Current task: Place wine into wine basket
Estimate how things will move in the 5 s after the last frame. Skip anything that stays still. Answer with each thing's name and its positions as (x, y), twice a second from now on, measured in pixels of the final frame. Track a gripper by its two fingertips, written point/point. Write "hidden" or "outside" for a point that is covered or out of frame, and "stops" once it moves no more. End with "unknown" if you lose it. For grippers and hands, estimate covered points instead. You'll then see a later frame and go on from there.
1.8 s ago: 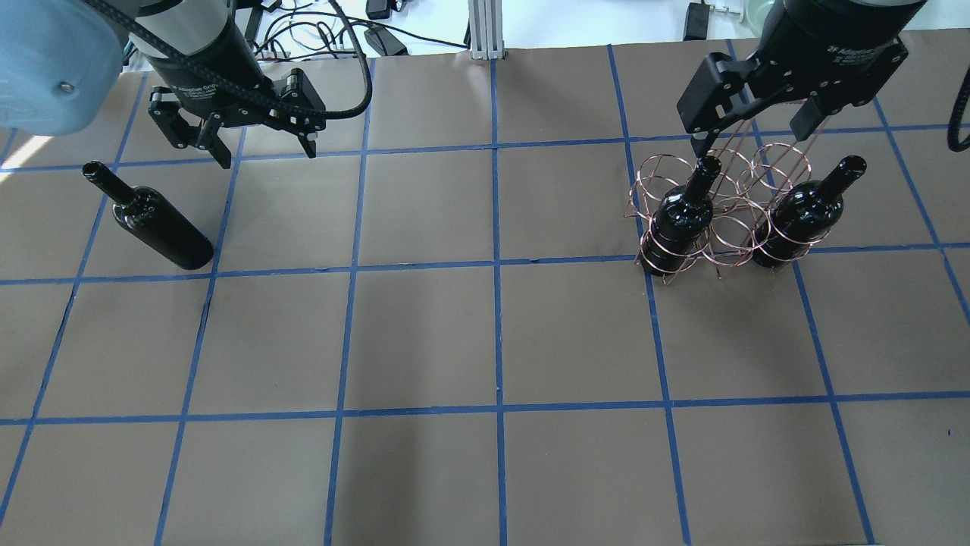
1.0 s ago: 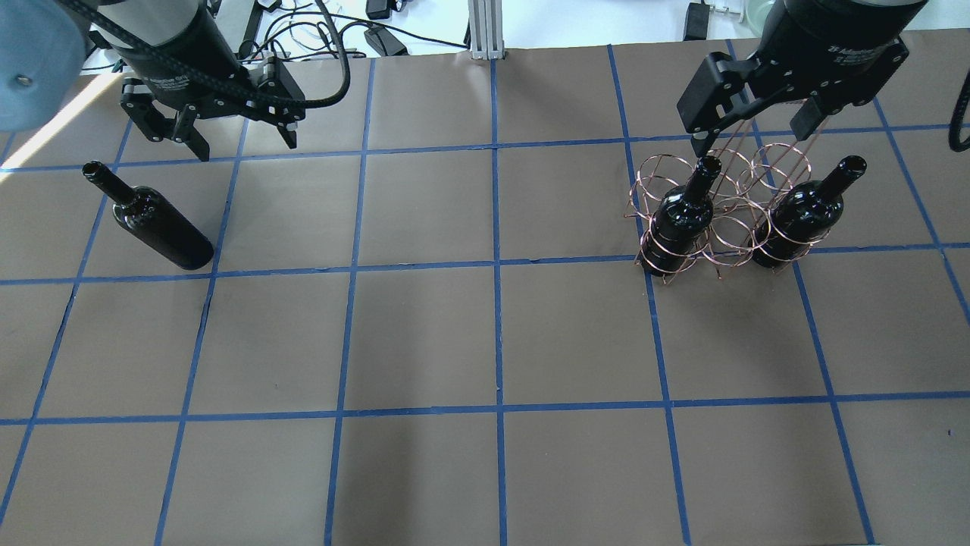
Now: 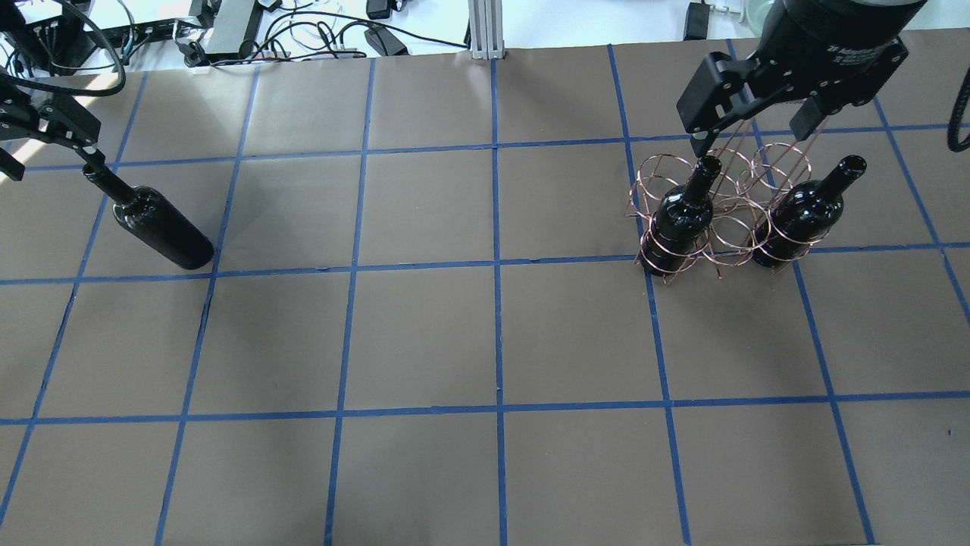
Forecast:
dark wine bottle: (156, 221) (156, 221) (156, 221) (156, 221) (155, 219) (160, 220) (213, 248) (293, 284) (378, 319) (454, 350) (459, 347)
robot's left gripper: (21, 173)/(96, 163) (55, 167)/(120, 159) (87, 183)/(144, 173) (92, 188)/(141, 183) (103, 189)/(125, 188) (102, 185)/(123, 184) (154, 212)/(177, 210) (302, 269)/(327, 265) (406, 318)/(431, 313) (432, 331)/(458, 325) (437, 328)/(462, 322)

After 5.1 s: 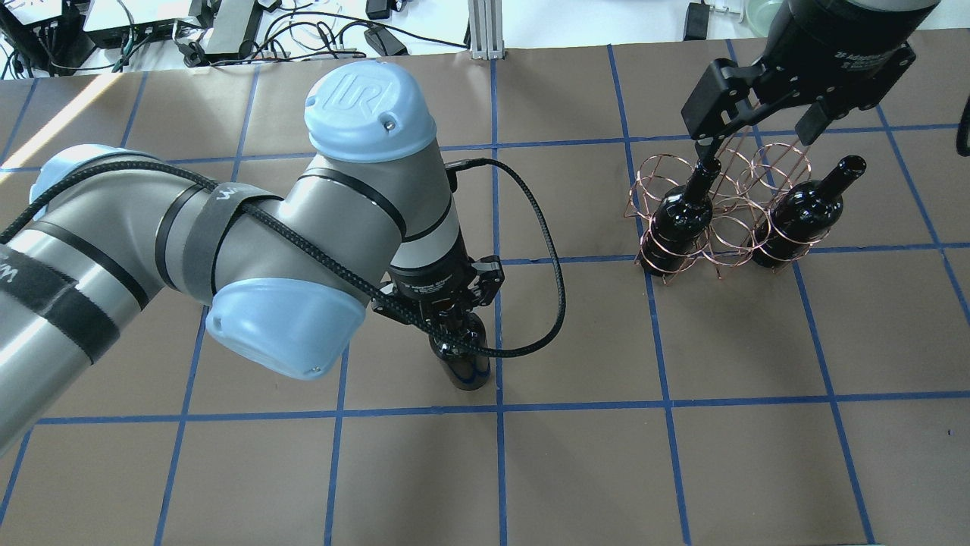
robot's left gripper: (439, 324)/(464, 317) (439, 321)/(466, 315) (415, 317)/(479, 299) (353, 239)/(425, 213) (234, 166)/(309, 144) (204, 162)/(280, 149) (187, 193)/(266, 184) (114, 149)/(193, 142) (130, 124)/(212, 112) (177, 156)/(259, 149) (204, 164)/(280, 150)
robot's right gripper: (704, 155)/(798, 139) (704, 155)/(799, 139) (702, 161)/(797, 145) (695, 169)/(789, 154) (612, 193)/(709, 188) (487, 227)/(578, 228) (425, 258)/(506, 258) (422, 291)/(497, 289) (430, 319)/(501, 315) (436, 323)/(492, 320) (437, 328)/(480, 325)

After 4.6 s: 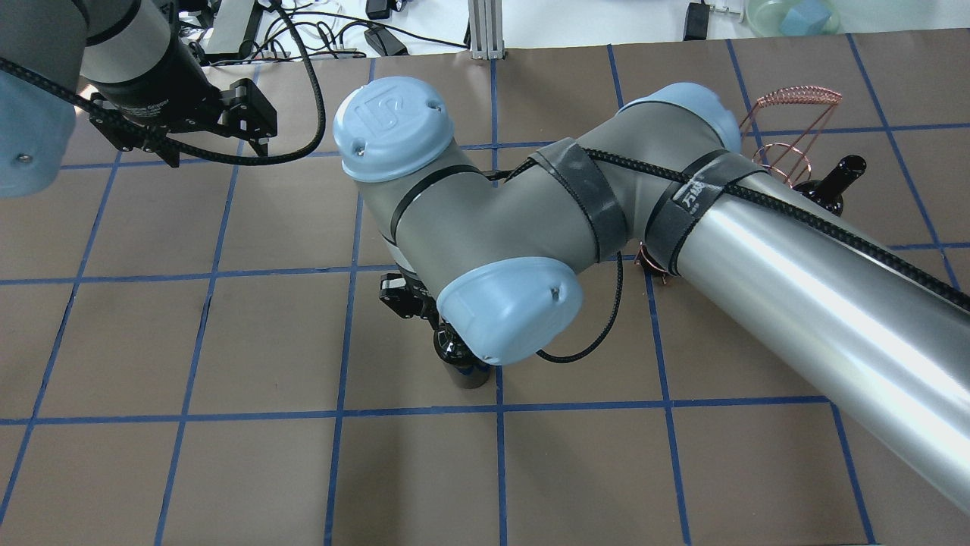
dark wine bottle: (462, 344) (462, 344) (462, 343) (458, 311) (542, 282) (681, 264) (774, 249) (789, 181) (778, 173) (774, 175) (771, 179)
robot's left gripper: (181, 159)/(262, 151) (204, 165)/(280, 151) (194, 167)/(271, 153) (193, 167)/(270, 153) (193, 178)/(271, 165) (211, 191)/(291, 180) (225, 182)/(303, 182) (234, 172)/(310, 167) stops
robot's right gripper: (438, 324)/(489, 321) (438, 328)/(479, 325) (443, 327)/(472, 325) (445, 298)/(472, 298) (532, 255)/(561, 255) (687, 232)/(718, 228) (809, 213)/(842, 208) (825, 139)/(856, 136) (808, 125)/(838, 122) (803, 128)/(832, 125) (798, 133)/(826, 130)

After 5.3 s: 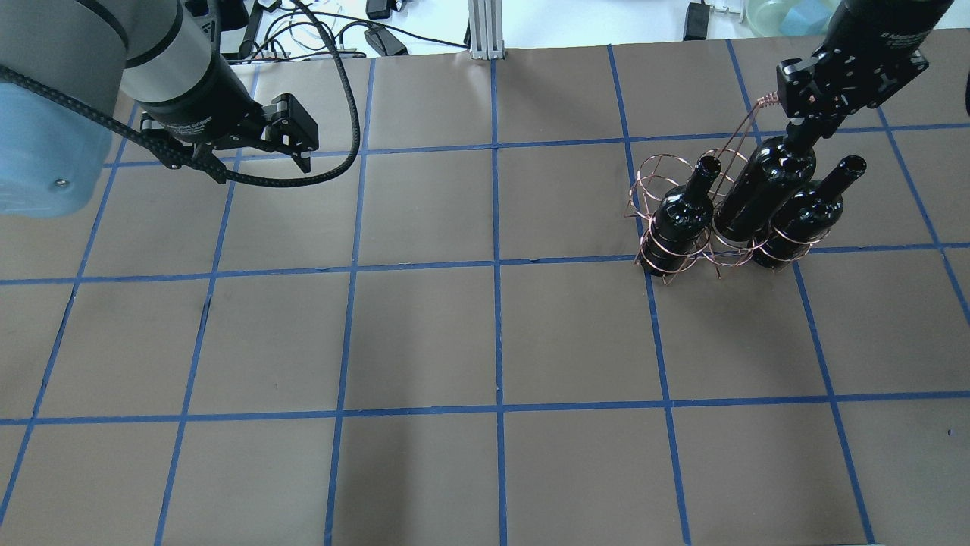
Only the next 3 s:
dark wine bottle: (768, 182) (758, 198) (749, 213) (743, 223) stops
robot's right gripper: (798, 136)/(825, 132) (787, 150)/(814, 147) (771, 177)/(795, 174) (763, 192)/(787, 189) (756, 179)/(797, 174) (743, 140)/(823, 123) (690, 118)/(776, 96)

